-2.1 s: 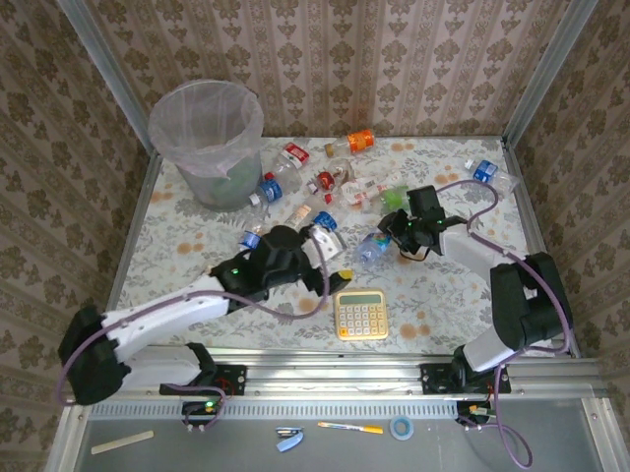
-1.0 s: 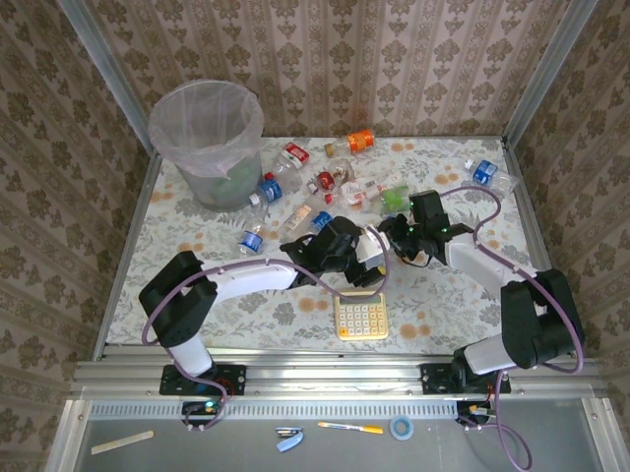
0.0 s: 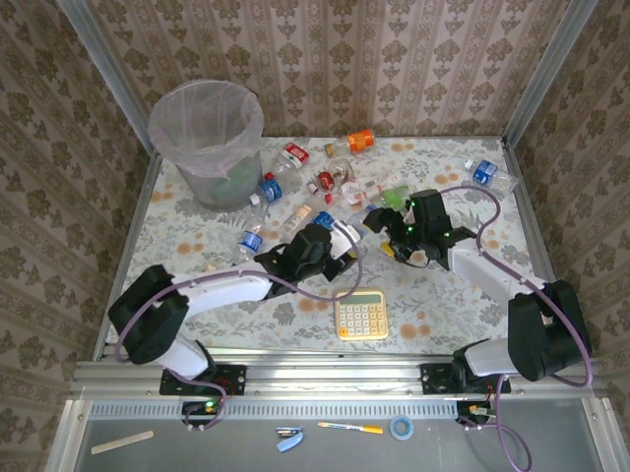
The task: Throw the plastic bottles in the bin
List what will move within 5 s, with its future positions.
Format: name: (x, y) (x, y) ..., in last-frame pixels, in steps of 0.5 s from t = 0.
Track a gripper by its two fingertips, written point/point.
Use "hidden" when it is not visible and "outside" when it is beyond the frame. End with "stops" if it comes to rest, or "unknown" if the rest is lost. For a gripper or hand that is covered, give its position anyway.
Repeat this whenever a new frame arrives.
clear bottle with light blue label: (355, 225) (293, 194) (222, 158) (179, 137) hidden hidden hidden hidden hidden hidden hidden
robot's left gripper: (343, 240)/(353, 252) (268, 245)/(283, 250) (223, 252)/(240, 252) (152, 123)/(194, 115) (134, 164)/(181, 161) (178, 233)/(216, 229) (205, 254)/(241, 254) (222, 256)/(255, 258) (227, 254)/(258, 256) (236, 252)/(264, 254) (241, 254)/(264, 255)
robot's right gripper: (365, 224)/(382, 244) (377, 209)/(400, 228) (378, 210)/(401, 229) (377, 216)/(399, 234) (376, 222)/(397, 241) (373, 227)/(395, 245) (373, 228)/(395, 244) (373, 235)/(396, 250) (373, 240)/(396, 252) (363, 255)/(387, 251) (362, 255)/(388, 250)

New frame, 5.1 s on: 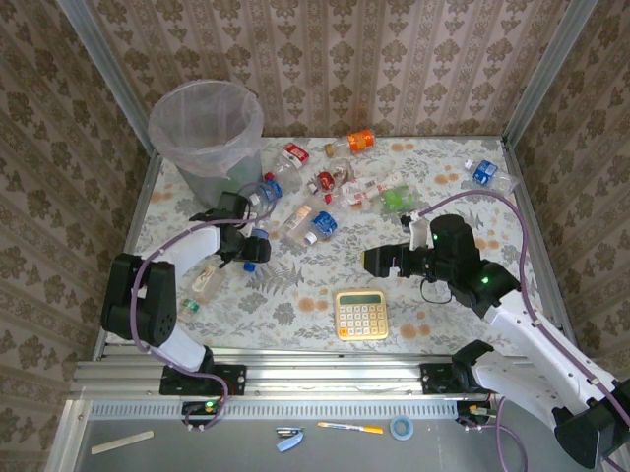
blue-label bottle with blue cap: (259, 238) (262, 237) (264, 235) (266, 235) (267, 235) (262, 231) (253, 222) (236, 216) (214, 197) (203, 145) hidden
robot's left gripper: (242, 254)/(264, 255) (247, 255)/(264, 257) (245, 257)/(271, 259) (246, 246)/(272, 249) (251, 250)/(268, 253) (252, 247)/(269, 249) (244, 240)/(262, 242) (216, 236)/(236, 237) (213, 223)/(233, 222) (173, 115)/(207, 107) (151, 129)/(190, 124)

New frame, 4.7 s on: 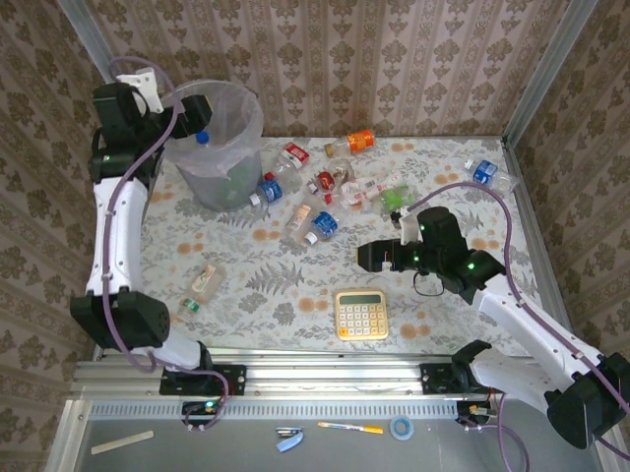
clear bottle with green neck band: (202, 289) (202, 289) (202, 289) (202, 289) (202, 289) (202, 289) (203, 288) (212, 284) (223, 280) (231, 274) (227, 242)
robot's left gripper: (169, 109)/(204, 102) (157, 151)/(196, 147) (175, 221)/(213, 215) (185, 256)/(221, 248) (186, 275)/(222, 264) (182, 284)/(218, 274) (191, 290)/(218, 283) (207, 285)/(224, 281) (222, 279)/(238, 276) (226, 273)/(242, 269) (220, 240)/(236, 237)

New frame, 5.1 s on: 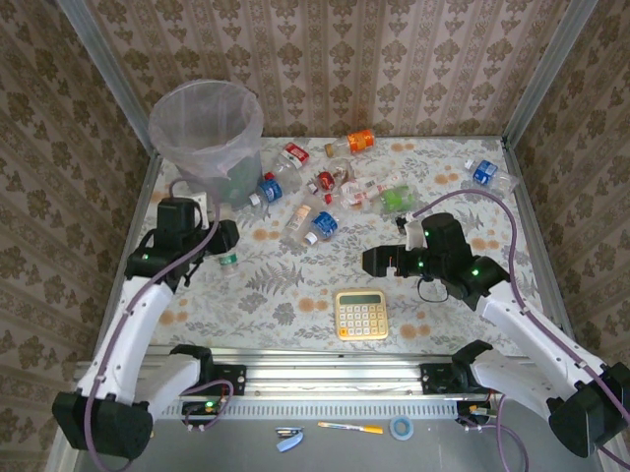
clear bottle with green neck band: (226, 238) (216, 229) (215, 227) (217, 247) (219, 271) (219, 274) (219, 278) (208, 213) (205, 151) (203, 133) (199, 140)
robot's left gripper: (216, 233)/(233, 229) (208, 226)/(225, 223) (206, 220)/(223, 217) (207, 243)/(224, 239) (210, 265)/(226, 260) (212, 273)/(227, 268) (211, 273)/(226, 268) (208, 255)/(224, 249) (162, 93)/(197, 79) (155, 169)/(193, 159) (250, 231)/(281, 235)

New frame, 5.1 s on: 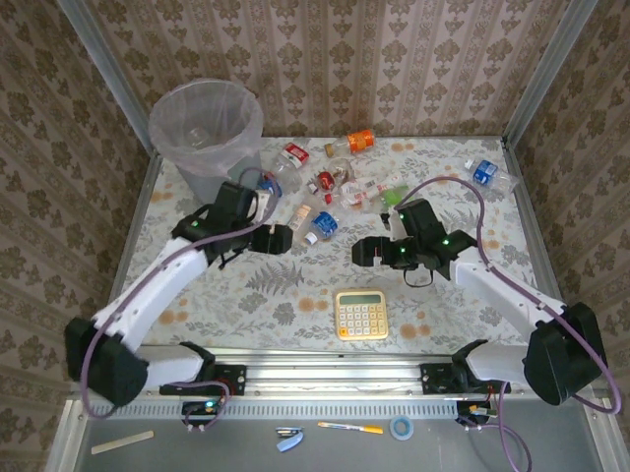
clear bottle with peach label: (300, 220) (300, 220) (300, 219) (296, 218) (274, 218) (252, 218) (235, 218) (221, 217) (195, 110) (212, 122) (211, 129)
robot's left gripper: (257, 233)/(287, 238) (282, 218)/(303, 224) (284, 219)/(304, 226) (287, 222)/(302, 227) (279, 232)/(294, 237) (264, 227)/(280, 229) (220, 244)/(235, 240) (217, 243)/(231, 238) (190, 124)/(210, 119) (155, 131)/(192, 121) (169, 188)/(206, 183)
robot's right gripper: (354, 256)/(383, 258) (358, 256)/(386, 258) (359, 259)/(388, 260) (360, 260)/(388, 261) (360, 261)/(389, 262) (360, 260)/(389, 262) (358, 258)/(387, 260) (358, 258)/(386, 259) (358, 258)/(387, 259) (352, 249)/(381, 252) (336, 227)/(365, 236)

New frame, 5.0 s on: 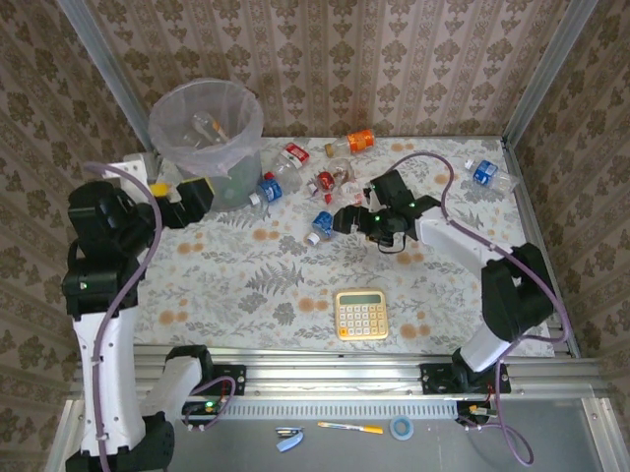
blue-label bottle with white cap: (326, 223) (326, 223) (329, 224) (334, 230) (337, 228) (331, 217) (324, 229) (293, 220) (253, 205) (214, 154) (168, 88)
robot's left gripper: (167, 185)/(205, 180) (173, 213)/(210, 212) (175, 224)/(212, 222) (195, 233)/(227, 231) (252, 245)/(280, 255) (295, 240)/(325, 252) (308, 234)/(334, 243) (315, 235)/(331, 240) (261, 223)/(279, 227) (174, 164)/(203, 170) (153, 104)/(185, 108)
robot's right gripper: (337, 228)/(366, 237) (327, 219)/(355, 231) (321, 212)/(348, 226) (324, 215)/(341, 224) (331, 217)/(347, 224) (323, 207)/(338, 214) (314, 220)/(329, 227) (309, 220)/(327, 227) (315, 212)/(343, 219) (344, 210)/(372, 220) (348, 210)/(376, 220)

